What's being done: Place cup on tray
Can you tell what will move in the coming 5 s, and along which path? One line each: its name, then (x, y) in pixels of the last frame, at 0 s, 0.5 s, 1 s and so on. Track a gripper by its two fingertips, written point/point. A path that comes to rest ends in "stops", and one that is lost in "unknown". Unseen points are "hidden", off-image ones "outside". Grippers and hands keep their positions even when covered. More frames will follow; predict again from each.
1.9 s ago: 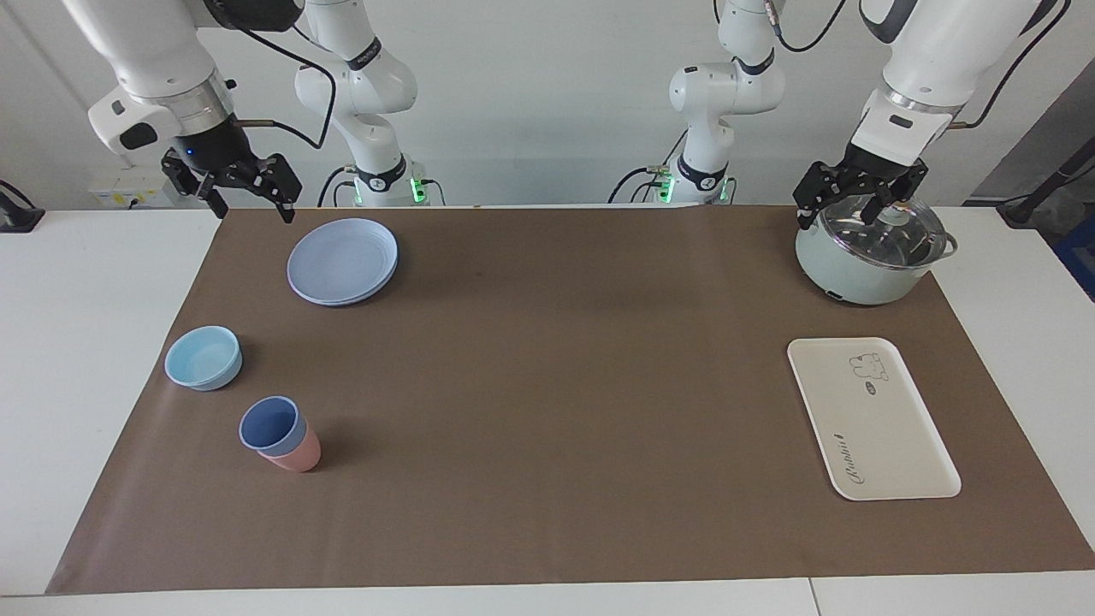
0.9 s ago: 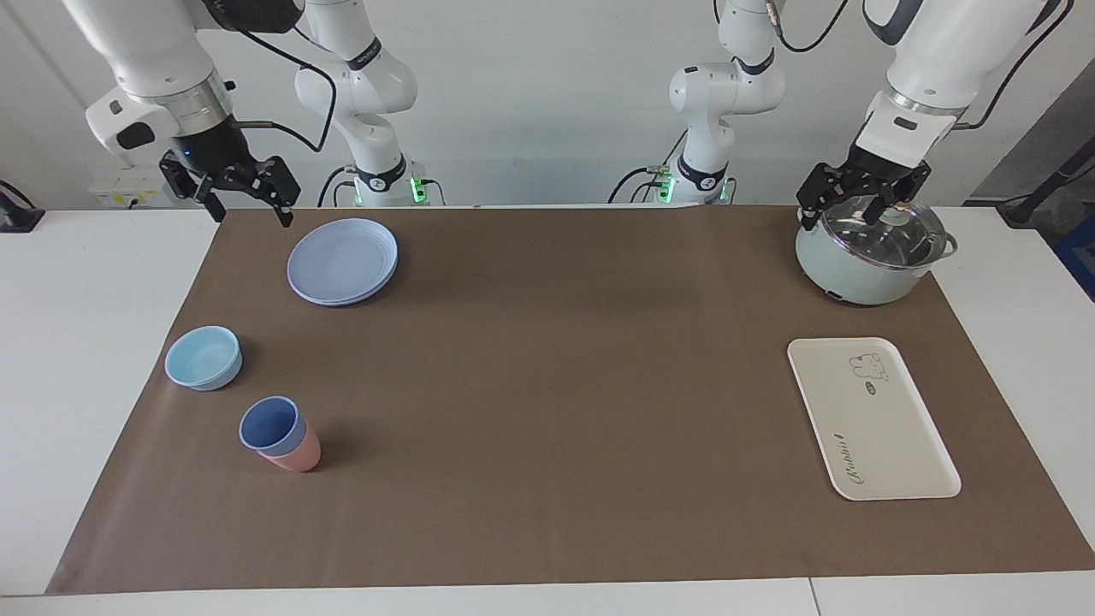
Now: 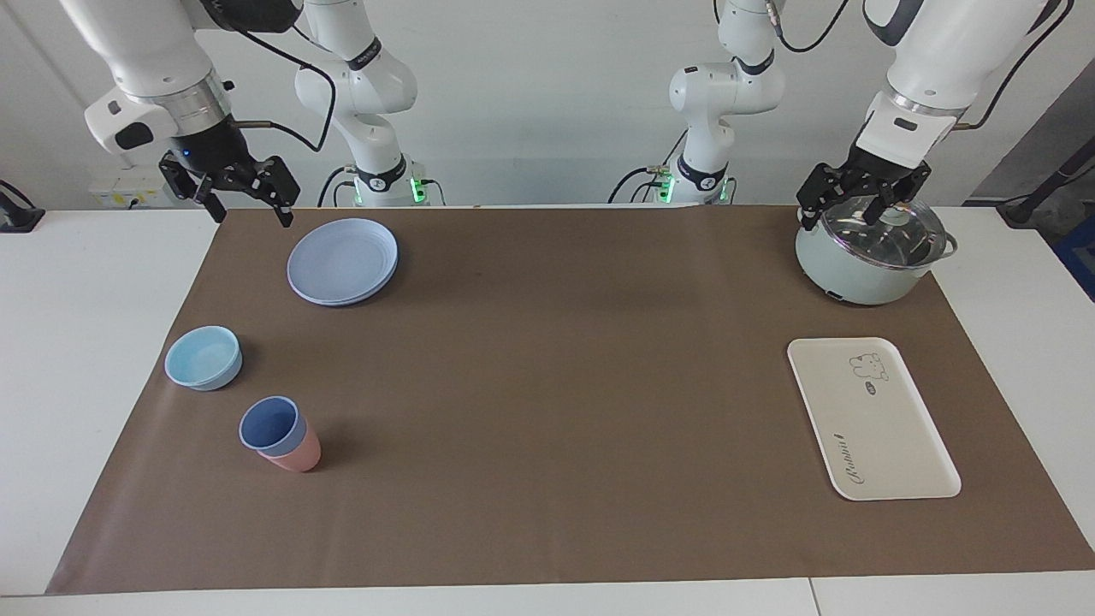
robot's right gripper: (223, 218)/(285, 222) (172, 266)/(242, 252) (169, 350)/(227, 315) (198, 403)/(243, 360) (229, 439)/(268, 393) (239, 451)/(277, 404) (242, 456)/(280, 408) (241, 461)/(281, 414) (257, 473)/(297, 425) (267, 468)/(305, 421) (276, 465)/(312, 419)

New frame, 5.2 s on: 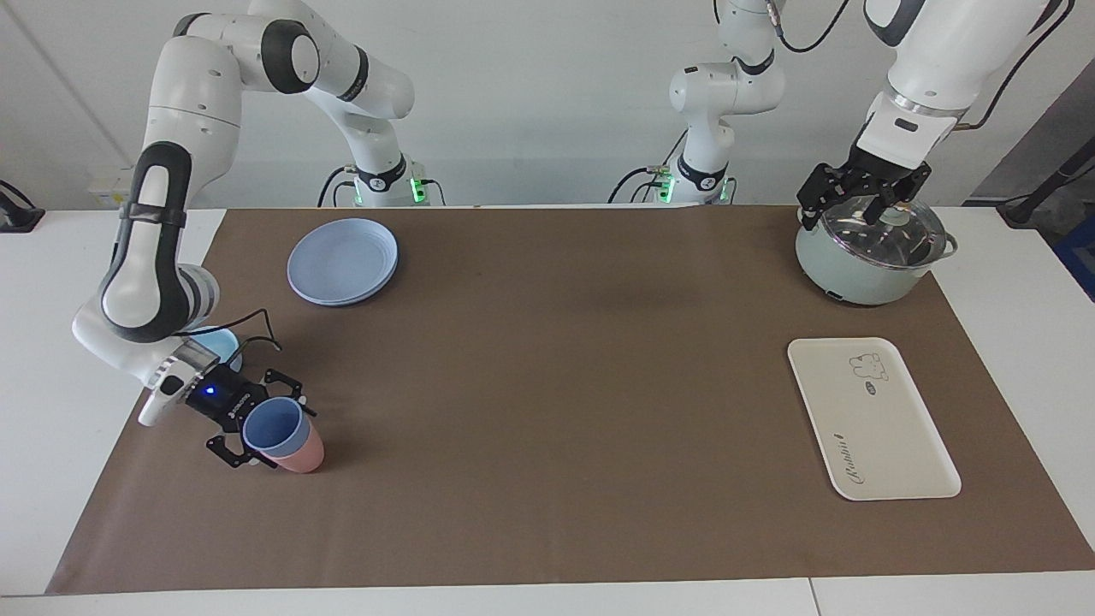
blue cup: (281, 431) (282, 431) (277, 430) (324, 417) (384, 413) (451, 394) (519, 372) (558, 354) (561, 350) stops
pink cup: (293, 443) (294, 443) (291, 442) (339, 431) (387, 416) (449, 393) (516, 369) (553, 352) stops
robot's left gripper: (810, 225)/(868, 219) (817, 223)/(874, 218) (823, 222)/(881, 218) (828, 222)/(884, 219) (817, 222)/(869, 222) (815, 235)/(867, 235) (753, 239)/(804, 237) (672, 278)/(717, 273) (646, 362)/(683, 353) (584, 354)/(618, 347) (578, 355)/(610, 348)
robot's right gripper: (279, 466)/(315, 420) (286, 465)/(317, 425) (280, 465)/(312, 425) (313, 452)/(355, 411) (387, 443)/(432, 410) (424, 418)/(472, 394) (500, 387)/(545, 367) (533, 368)/(578, 351) stops

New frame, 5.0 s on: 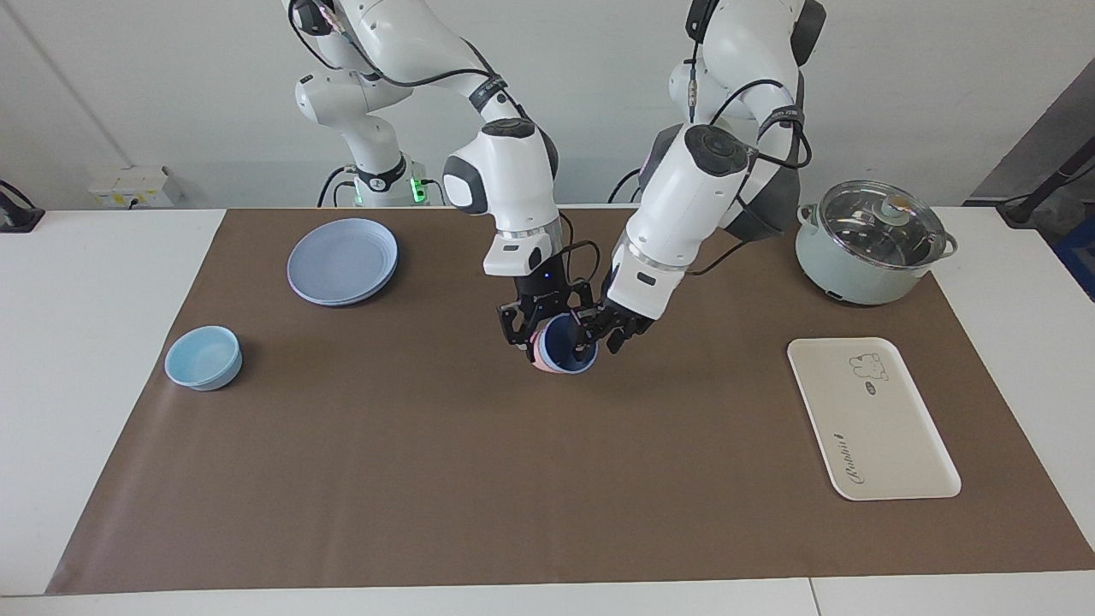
blue cup: (563, 344) (565, 342) (563, 337) (562, 334) (604, 337) (688, 345) (845, 354) (890, 366) (877, 376) (866, 380) (866, 380)
pink cup: (554, 346) (554, 346) (554, 346) (553, 346) (549, 348) (542, 352) (463, 391) (386, 417) (330, 429) (310, 427) (314, 420)
robot's left gripper: (578, 355)/(610, 348) (578, 340)/(597, 337) (580, 336)/(583, 335) (579, 335)/(583, 335) (588, 325)/(591, 325) (711, 339)/(714, 338) (884, 346)/(887, 346) (916, 357)/(919, 356) (889, 373)/(892, 372) (882, 379)/(890, 376) (903, 358)/(940, 349)
robot's right gripper: (534, 361)/(577, 346) (534, 361)/(577, 345) (534, 360)/(576, 344) (532, 360)/(575, 344) (530, 361)/(573, 345) (522, 365)/(565, 350) (434, 411)/(484, 395) (354, 440)/(404, 417) (313, 450)/(359, 421) (296, 448)/(337, 417) (300, 439)/(338, 407)

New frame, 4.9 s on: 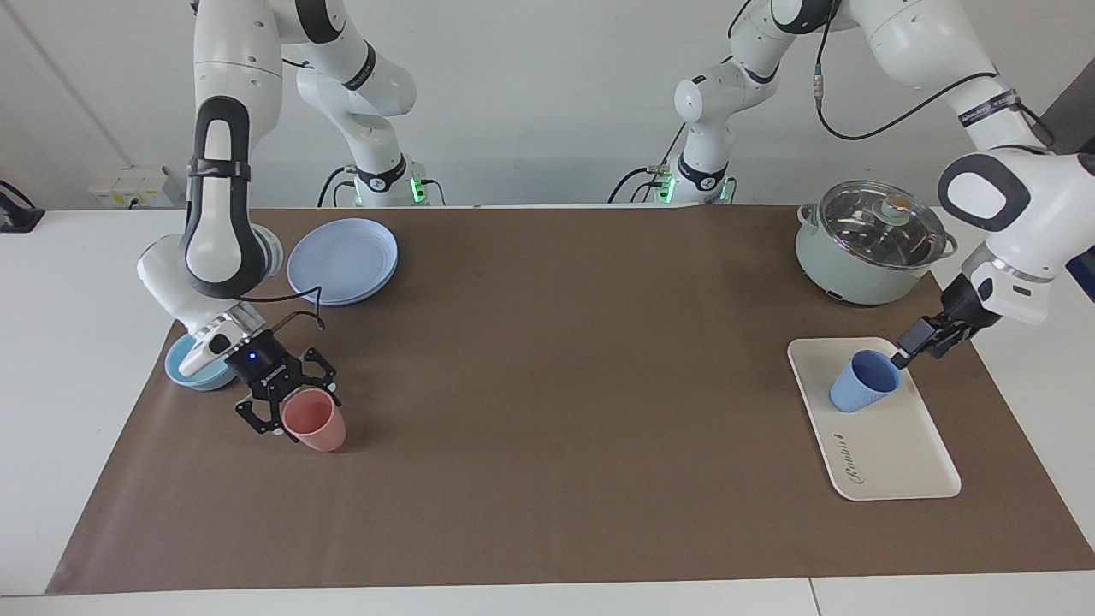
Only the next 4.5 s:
robot's left gripper: (899, 366)/(932, 356) (869, 310)/(925, 304) (853, 250)/(914, 245) (848, 245)/(906, 241) stops
robot's right gripper: (301, 441)/(339, 409) (299, 436)/(337, 404) (295, 435)/(338, 398) (292, 433)/(336, 395) (288, 420)/(336, 381) (290, 398)/(343, 360) (272, 356)/(332, 328) (242, 281)/(304, 272) (218, 212)/(281, 213) (213, 207)/(275, 207)

